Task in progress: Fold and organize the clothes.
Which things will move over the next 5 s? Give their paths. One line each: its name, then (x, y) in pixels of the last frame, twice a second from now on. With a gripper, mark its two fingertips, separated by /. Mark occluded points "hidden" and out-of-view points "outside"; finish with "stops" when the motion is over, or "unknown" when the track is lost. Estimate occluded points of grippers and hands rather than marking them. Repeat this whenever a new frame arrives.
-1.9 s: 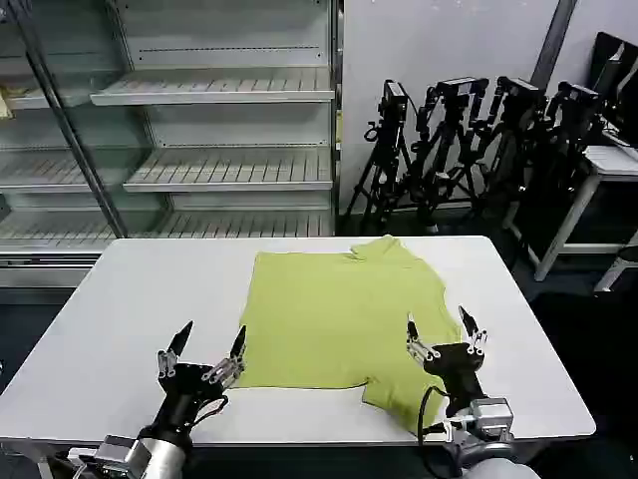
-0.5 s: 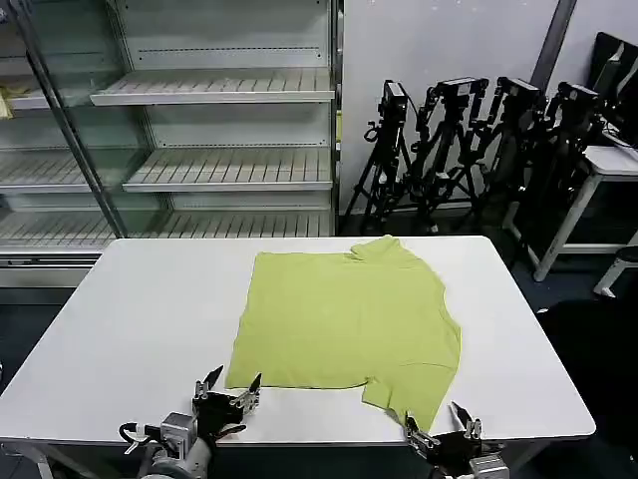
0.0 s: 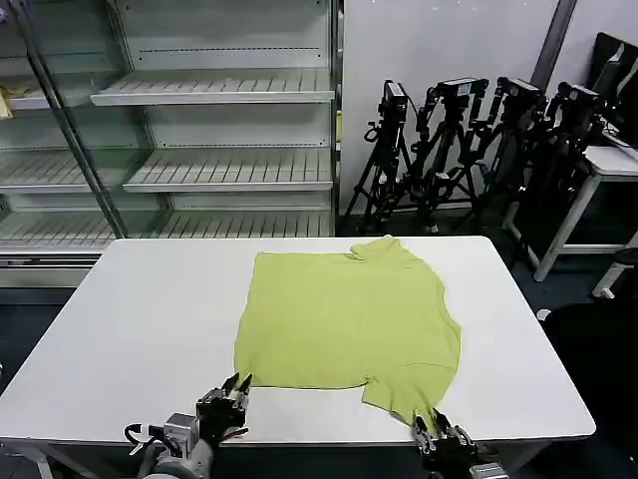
lime green T-shirt: (350, 323) (347, 322) (343, 320) (340, 317) (338, 314) (338, 314) (338, 313) (338, 313) (338, 313) (338, 313) (336, 318)
robot's left gripper: (244, 374)/(245, 374) (241, 371)/(242, 371) (219, 355)/(220, 356) (219, 346)/(221, 347) (228, 336)/(229, 337) (236, 322)/(237, 322) (238, 313)/(239, 314) (222, 315)/(257, 321) (212, 329)/(247, 334) (231, 339)/(232, 339) (230, 344)/(231, 344)
robot's right gripper: (425, 412)/(425, 412) (430, 401)/(430, 401) (444, 380)/(444, 380) (439, 344)/(439, 344) (426, 313)/(426, 313) (422, 310)/(422, 310) (419, 312)/(419, 312) (402, 316)/(437, 308) (429, 326)/(466, 321) (448, 345)/(455, 344) (438, 354)/(438, 354)

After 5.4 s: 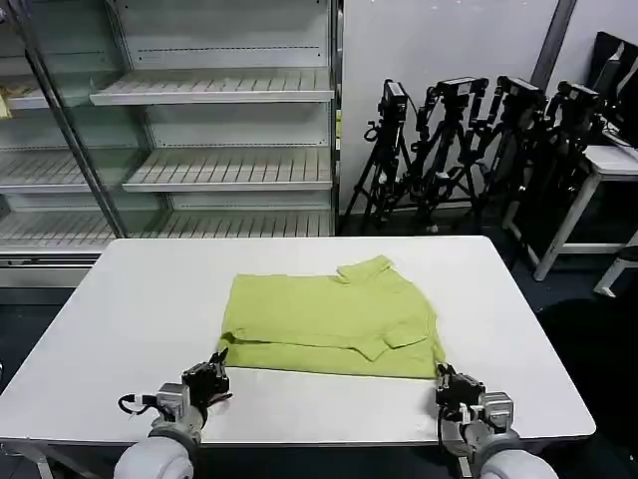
lime green T-shirt: (334, 322) (328, 343) (325, 356) (325, 356) (325, 356) (325, 356) (325, 357) (325, 358) (325, 355) (325, 355) (323, 366)
robot's left gripper: (225, 348)/(226, 348) (205, 365)/(206, 365) (172, 377)/(214, 383) (171, 342)/(212, 345) (190, 306)/(225, 308) (206, 295)/(239, 297) (228, 298)/(228, 298) (230, 302)/(231, 302) (228, 293)/(228, 293) (221, 291)/(221, 291) (223, 317)/(223, 317)
robot's right gripper: (440, 360)/(440, 360) (442, 385)/(442, 385) (426, 382)/(465, 373) (412, 325)/(449, 319) (387, 282)/(420, 277) (373, 271)/(403, 267) (377, 279)/(377, 279) (374, 280)/(374, 280) (377, 264)/(377, 264) (390, 263)/(390, 263) (406, 292)/(406, 292)

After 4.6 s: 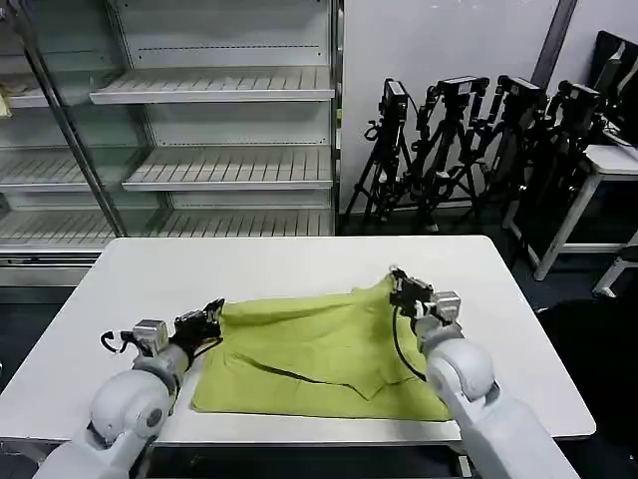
lime green T-shirt: (325, 355) (323, 368) (324, 376) (325, 377) (325, 377) (327, 377) (329, 377) (285, 374) (270, 367) (273, 364) (289, 366)
robot's left gripper: (221, 295)/(222, 295) (221, 321)/(221, 321) (220, 342)/(220, 342) (203, 345)/(238, 353) (201, 347)/(237, 349) (231, 360)/(231, 360) (234, 363)/(234, 362) (190, 355)/(191, 355) (136, 325)/(137, 325) (217, 318)/(218, 318) (289, 327)/(291, 326)
robot's right gripper: (394, 267)/(394, 267) (409, 298)/(409, 298) (422, 334)/(422, 334) (405, 355)/(441, 351) (414, 356)/(451, 353) (419, 359)/(457, 357) (422, 356)/(461, 355) (421, 353)/(459, 351) (420, 354)/(459, 352) (430, 357)/(469, 356) (437, 361)/(477, 361)

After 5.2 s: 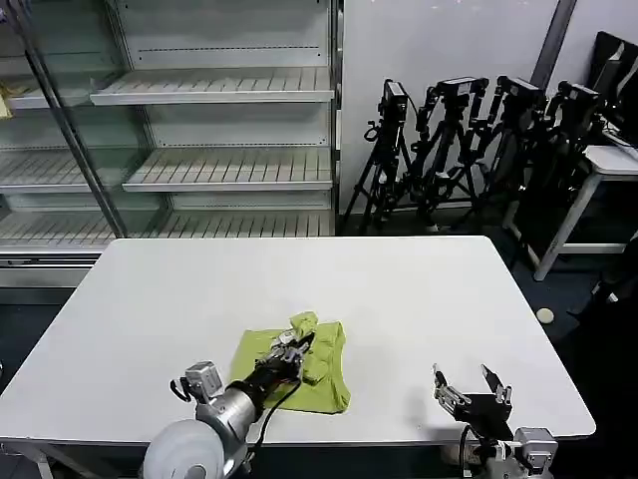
lime green T-shirt: (291, 367) (295, 367) (295, 367) (296, 367) (297, 367) (299, 367) (290, 365) (219, 348) (107, 317) (163, 338) (232, 336)
robot's left gripper: (289, 333)/(319, 329) (293, 330)/(323, 326) (227, 339)/(259, 334) (220, 349)/(250, 342) (251, 352)/(256, 350) (253, 347)/(254, 347) (254, 342)/(254, 342) (199, 327)/(200, 327) (90, 276)/(92, 276) (197, 325)/(198, 325) (275, 331)/(282, 335)
robot's right gripper: (438, 362)/(478, 362) (432, 361)/(472, 360) (421, 361)/(460, 360) (426, 362)/(466, 361) (439, 363)/(480, 363) (442, 365)/(485, 366) (445, 364)/(488, 365) (442, 360)/(484, 360) (425, 354)/(465, 355) (441, 353)/(482, 356) (445, 354)/(487, 357)

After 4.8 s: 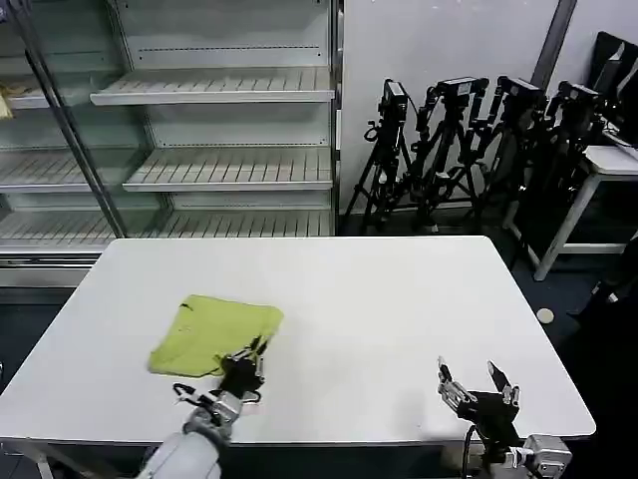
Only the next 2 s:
lime green T-shirt: (212, 336) (262, 334) stops
robot's left gripper: (255, 334)/(256, 334) (294, 312)/(326, 330) (276, 297)/(312, 305) (172, 305)/(213, 307) (135, 317)/(180, 320)
robot's right gripper: (443, 356)/(485, 359) (445, 352)/(487, 355) (440, 335)/(484, 332) (421, 329)/(465, 324) (407, 327)/(449, 321)

